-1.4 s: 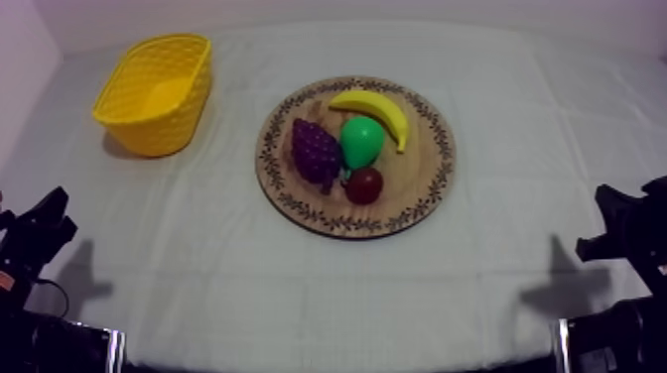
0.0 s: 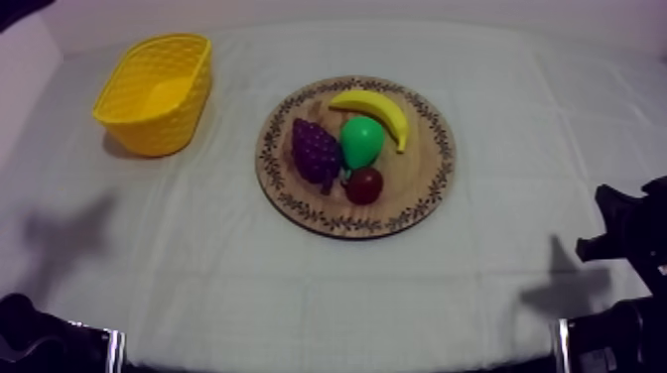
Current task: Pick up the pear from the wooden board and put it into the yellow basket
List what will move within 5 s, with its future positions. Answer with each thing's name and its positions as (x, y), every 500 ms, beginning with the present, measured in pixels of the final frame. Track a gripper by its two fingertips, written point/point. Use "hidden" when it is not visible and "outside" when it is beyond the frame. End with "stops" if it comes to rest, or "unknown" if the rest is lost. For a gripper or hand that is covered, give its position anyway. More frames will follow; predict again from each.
green pear: (362, 143) (362, 143) (362, 143) (362, 143) (360, 143) (359, 144) (357, 145) (354, 106) (268, 18) (155, 54) (146, 74)
robot's left gripper: (57, 9)/(59, 8) outside (322, 70)/(324, 71) (301, 102)/(379, 115) (308, 121)/(383, 139) (325, 135)/(392, 157) (328, 139)/(379, 154) (338, 125)/(383, 141) (241, 27)/(294, 30) (116, 62)/(162, 56) (131, 88)/(173, 82)

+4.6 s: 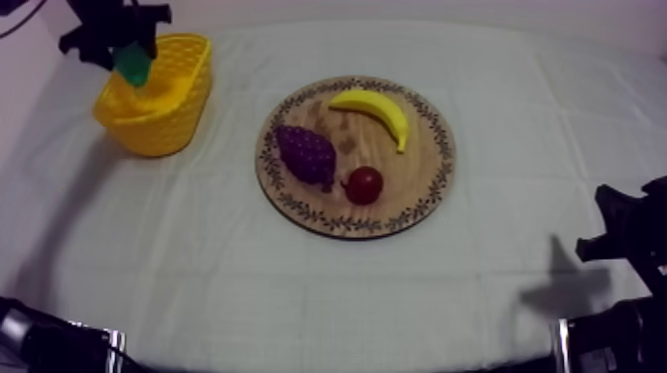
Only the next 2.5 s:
green pear: (132, 61) (149, 77) (167, 93) (178, 93) (165, 106) (176, 99)
robot's left gripper: (115, 74)/(160, 68) (135, 87)/(175, 81) (151, 103)/(192, 98) (153, 79)/(164, 78) (100, 60)/(101, 60) (45, 176)/(45, 176)

